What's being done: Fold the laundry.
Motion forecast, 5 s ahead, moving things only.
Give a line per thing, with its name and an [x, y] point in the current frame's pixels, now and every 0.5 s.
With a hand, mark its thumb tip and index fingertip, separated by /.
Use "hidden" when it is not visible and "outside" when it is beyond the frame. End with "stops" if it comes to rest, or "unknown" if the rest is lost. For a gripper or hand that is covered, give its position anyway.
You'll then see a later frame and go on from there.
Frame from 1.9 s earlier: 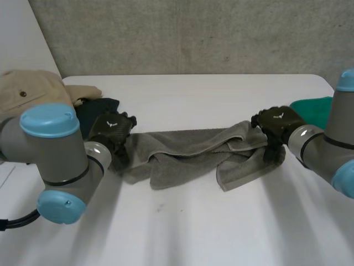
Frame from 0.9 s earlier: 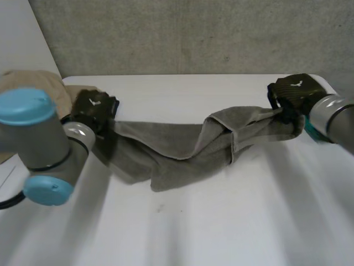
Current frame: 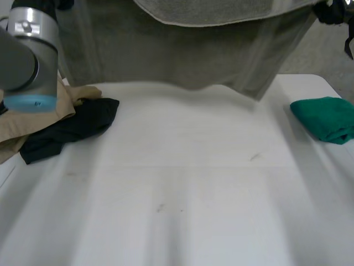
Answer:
grey towel: [180, 36] [192, 141] [206, 172] [203, 163] [202, 158] [201, 157] [201, 156] [205, 155] [209, 155] [226, 160] [207, 163]
left robot hand: [65, 6]/[69, 0] [101, 158]/[107, 141] [85, 195]/[95, 175] [102, 156]/[110, 135] [113, 130]/[121, 106] [117, 123]/[125, 93] [118, 120]/[128, 85] [116, 138]/[127, 97] [113, 156]/[125, 109] [101, 154]/[111, 104] [106, 155]/[118, 104]
right robot hand: [326, 18]/[318, 8] [300, 137]/[289, 128] [346, 186]/[335, 176] [318, 161]/[307, 135] [298, 140]/[289, 104] [293, 126]/[288, 88] [293, 119]/[292, 82] [317, 138]/[313, 111] [341, 157]/[334, 141] [299, 126]/[286, 109] [192, 165]/[159, 136]

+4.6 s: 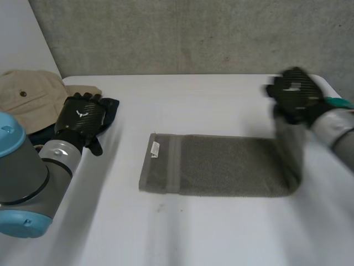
grey towel: [230, 161] [202, 163] [197, 162] [186, 163] [176, 166] [176, 167] [176, 167] [174, 165] [173, 158] [248, 103] [337, 72]
left robot hand: [98, 153]/[108, 101] [108, 156]/[121, 105] [128, 159]/[143, 107] [132, 156]/[146, 104] [128, 146]/[142, 93] [144, 142]/[165, 86] [163, 138]/[195, 80] [173, 148]/[209, 86] [172, 148]/[208, 88] [173, 141]/[209, 80] [175, 137]/[209, 75]
right robot hand: [288, 117]/[273, 100] [168, 177]/[131, 145] [197, 167]/[168, 138] [196, 176]/[166, 145] [176, 188]/[143, 149] [196, 175]/[171, 129] [207, 179]/[187, 129] [192, 195]/[175, 154] [185, 180]/[169, 154] [258, 104]/[245, 82] [353, 61]/[350, 40]

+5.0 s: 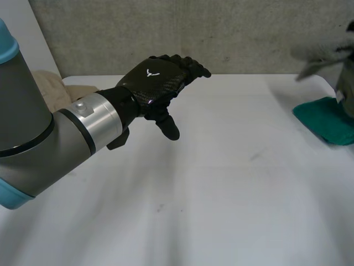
grey towel: [337, 72] [324, 73] [333, 103] [334, 107] [336, 111] stops
khaki shorts: [34, 108] [34, 108] [34, 108] [34, 108] [34, 108] [34, 108] [34, 108] [48, 111] [118, 129] [188, 147] [187, 147]
left robot hand: [175, 137]/[209, 75] [175, 136]/[209, 74] [177, 142]/[210, 81] [179, 143]/[212, 81] [180, 144]/[213, 82] [179, 139]/[211, 76] [146, 115]/[171, 52] [62, 114]/[72, 70] [135, 137]/[149, 87] [208, 160]/[227, 104] [169, 144]/[183, 107]
right robot hand: [353, 61]/[350, 40] [329, 59]/[320, 36] [353, 89]/[346, 69] [353, 104]/[346, 80] [353, 114]/[346, 87] outside outside [255, 159]/[233, 109] [269, 157]/[252, 107] [284, 155]/[272, 105] [255, 161]/[247, 130]

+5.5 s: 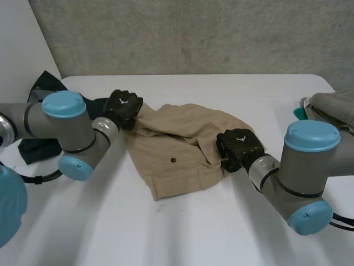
khaki shorts: [187, 146] [182, 133] [180, 164] [161, 155] [164, 157] [166, 152] [150, 121] [155, 89] [180, 143] [182, 148] [182, 149]
left robot hand: [131, 127]/[139, 111] [117, 77]/[126, 55] [114, 78]/[120, 55] [103, 95]/[109, 68] [102, 170]/[112, 125] [103, 195]/[113, 166] [80, 112]/[92, 91] outside [132, 69]/[141, 17] [133, 179]/[148, 139] [130, 223]/[144, 186]
right robot hand: [227, 167]/[222, 154] [261, 114]/[252, 102] [262, 96]/[254, 78] [251, 123]/[241, 78] [250, 190]/[234, 160] [239, 179]/[228, 161] [257, 110]/[245, 95] [351, 30]/[340, 14] [246, 88]/[241, 40] [258, 163]/[238, 122] [252, 171]/[242, 156]

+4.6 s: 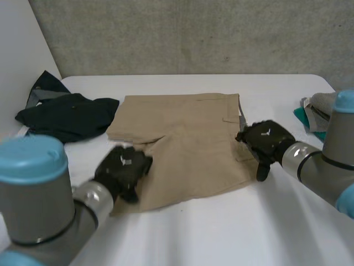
khaki shorts: [182, 149] [182, 149] [185, 152] [191, 164] [190, 165] stops
left robot hand: [133, 201]/[150, 163] [129, 219]/[142, 186] [122, 210]/[134, 185] [114, 225]/[137, 176] [117, 197]/[133, 163] [117, 171]/[126, 151] [109, 162]/[114, 147] [115, 173]/[128, 146] [111, 168]/[123, 136] [113, 191]/[125, 161] [120, 233]/[133, 211]
right robot hand: [261, 178]/[238, 138] [253, 172]/[243, 157] [260, 182]/[249, 167] [273, 206]/[259, 190] stops

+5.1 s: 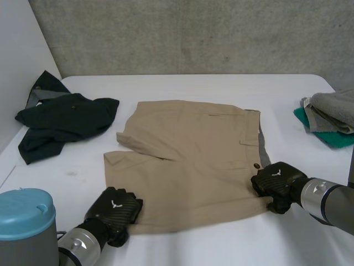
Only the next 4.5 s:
khaki shorts: [188, 166] [192, 194] [207, 157] [204, 145] [204, 145] [204, 144] [205, 144] [211, 146] [207, 150] [197, 154]
left robot hand: [122, 241]/[134, 221] [122, 265]/[133, 260] [154, 129]/[164, 106] [150, 113]/[161, 74] [142, 134]/[155, 85] [142, 145]/[156, 95] [142, 149]/[155, 99] [134, 143]/[146, 92] [144, 147]/[156, 97] [170, 157]/[182, 112]
right robot hand: [272, 207]/[259, 192] [291, 239]/[274, 223] [275, 145]/[257, 120] [269, 120]/[257, 82] [277, 175]/[265, 139] [276, 172]/[267, 145] [278, 161]/[273, 148] [255, 144]/[240, 127] [228, 143]/[209, 117] [221, 156]/[206, 120]

